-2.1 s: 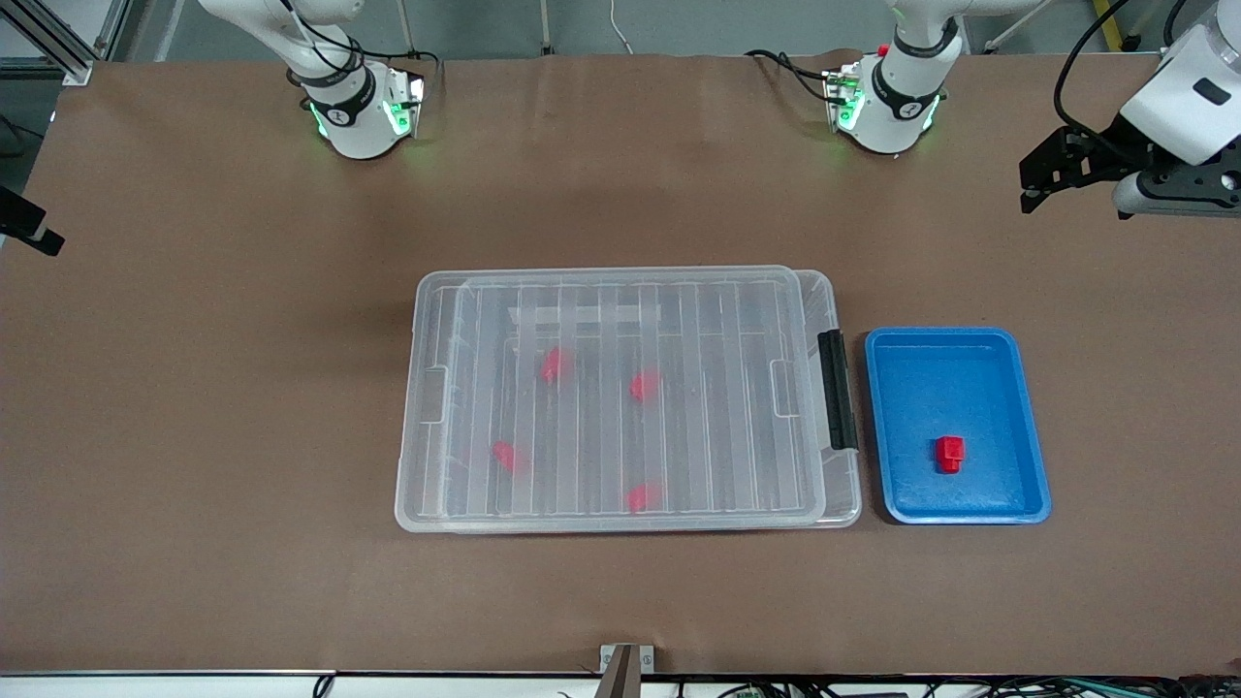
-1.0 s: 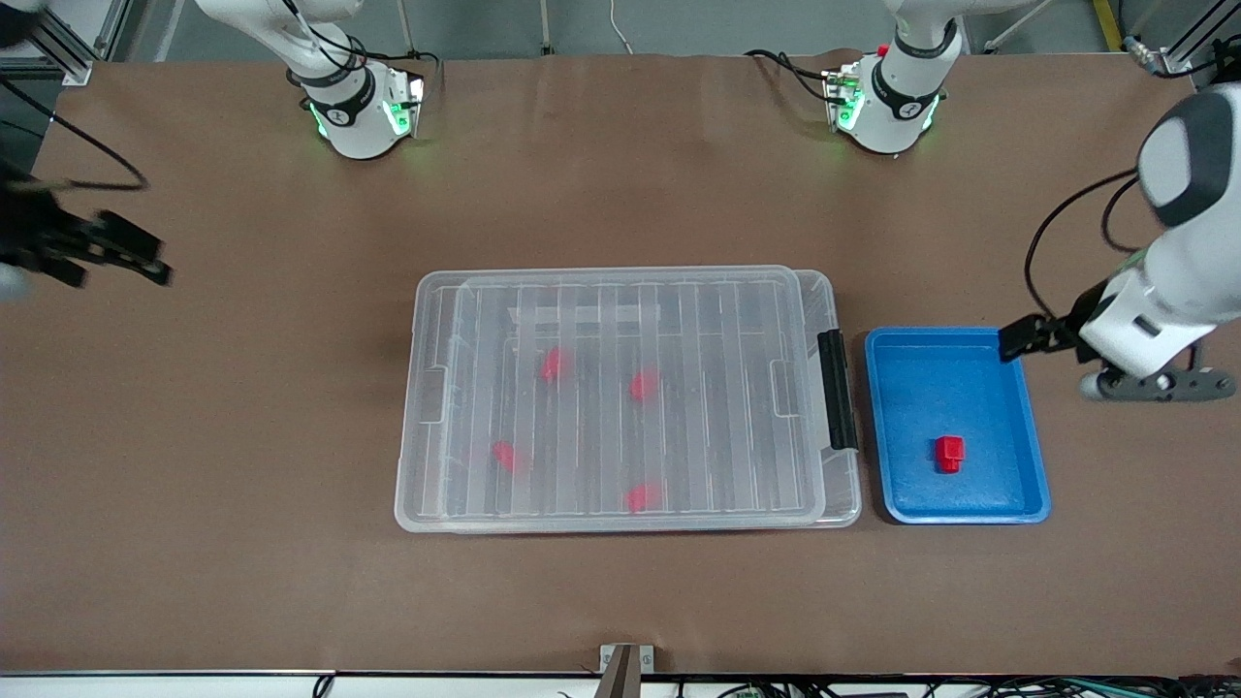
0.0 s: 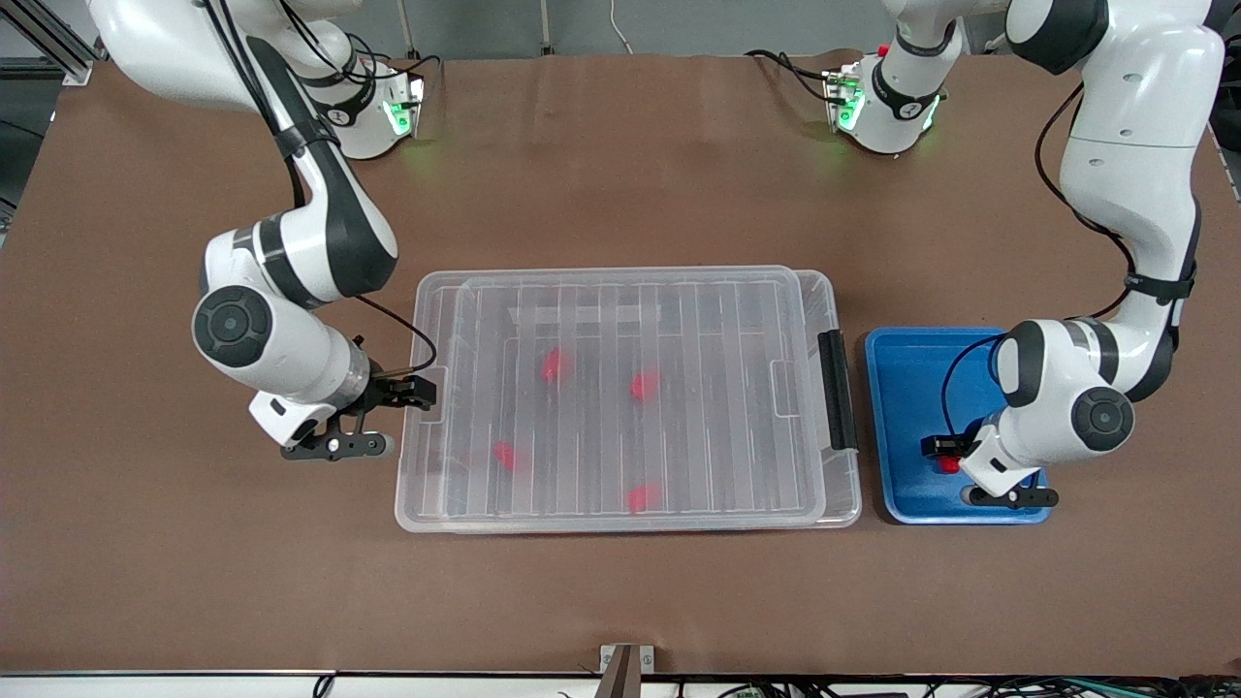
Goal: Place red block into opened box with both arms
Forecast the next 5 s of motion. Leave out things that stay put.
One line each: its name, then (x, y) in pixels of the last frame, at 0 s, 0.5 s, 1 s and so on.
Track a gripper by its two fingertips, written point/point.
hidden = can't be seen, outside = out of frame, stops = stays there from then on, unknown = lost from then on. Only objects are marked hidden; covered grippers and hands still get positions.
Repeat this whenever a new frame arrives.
red block: (950, 454) (958, 449) (971, 442) hidden hidden hidden (723, 392) stops
clear ribbed plastic lid: (611, 399) (609, 399) (585, 400) (525, 401) (480, 401) (463, 401) stops
robot's left gripper: (928, 452)/(969, 452) (940, 465)/(960, 465) (922, 407)/(948, 407) (786, 368)/(810, 368) (729, 396)/(749, 397) (710, 391)/(729, 392) (708, 391)/(761, 394) (806, 356)/(877, 355) (1007, 305)/(1097, 306) (1055, 238)/(1151, 243) (1053, 211)/(1148, 215)
robot's right gripper: (364, 408)/(424, 404) (375, 408)/(435, 401) (336, 419)/(396, 411) (266, 420)/(327, 410) (217, 423)/(280, 411) (195, 428)/(262, 423) (88, 342)/(165, 351) (0, 227)/(81, 239) stops

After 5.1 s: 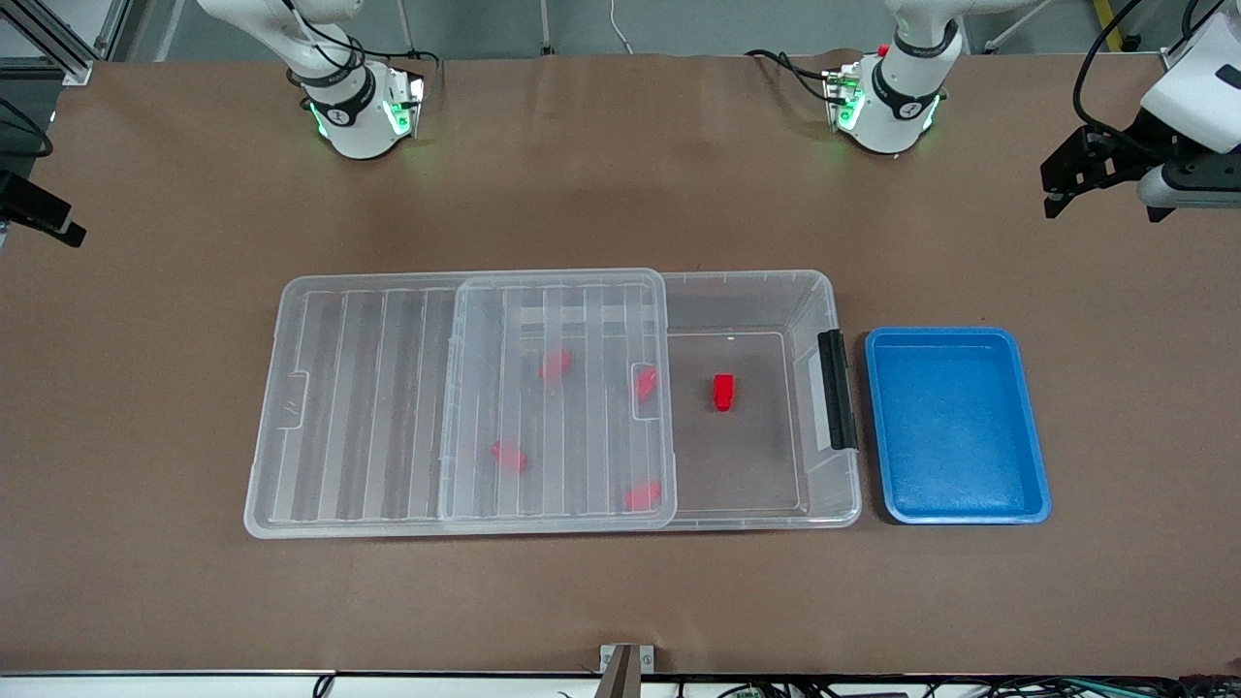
clear ribbed plastic lid: (463, 401) (463, 401) (463, 401) (472, 401) (501, 400) (530, 400) (576, 398) (613, 397) stops
robot's right gripper: outside/(79, 239) outside/(80, 239) (98, 329)/(133, 324) (223, 385)/(223, 384) (269, 380)/(269, 380) (316, 377)/(316, 377) (383, 372)/(384, 372) (414, 371)/(415, 371) (321, 389)/(354, 385) (96, 338)/(162, 343) outside/(79, 261)

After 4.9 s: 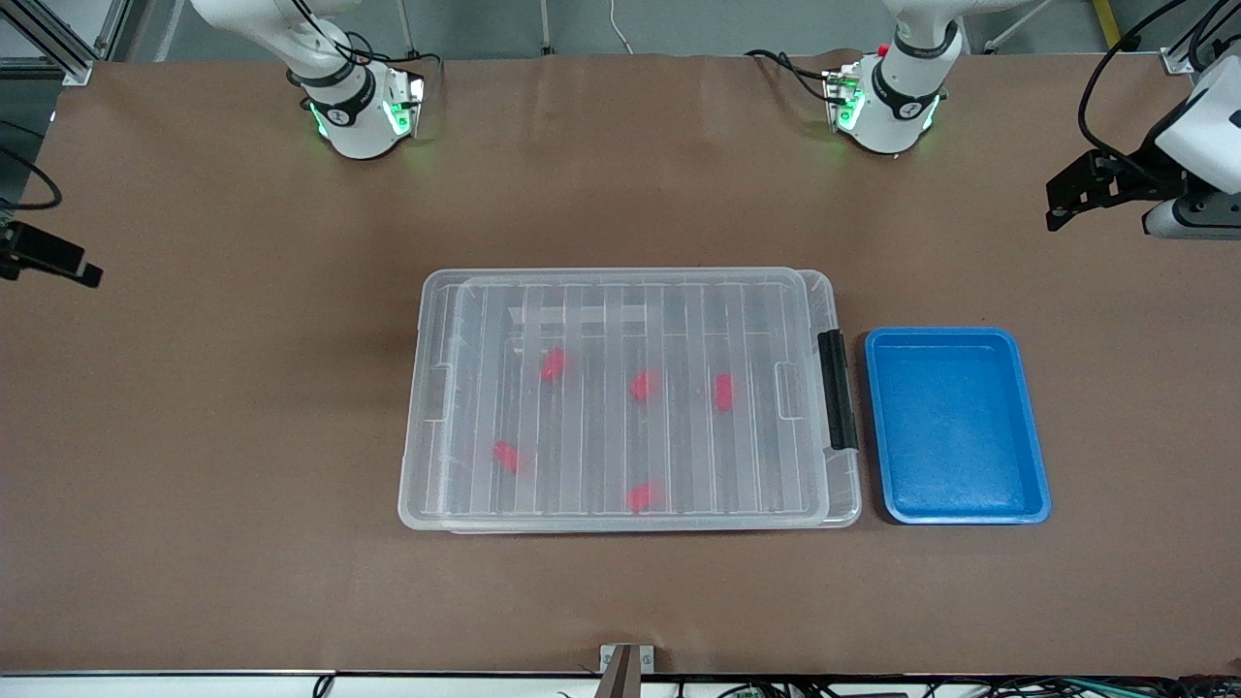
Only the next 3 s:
robot's right gripper: (22, 274)/(97, 280) outside/(48, 232) outside/(68, 235) stops

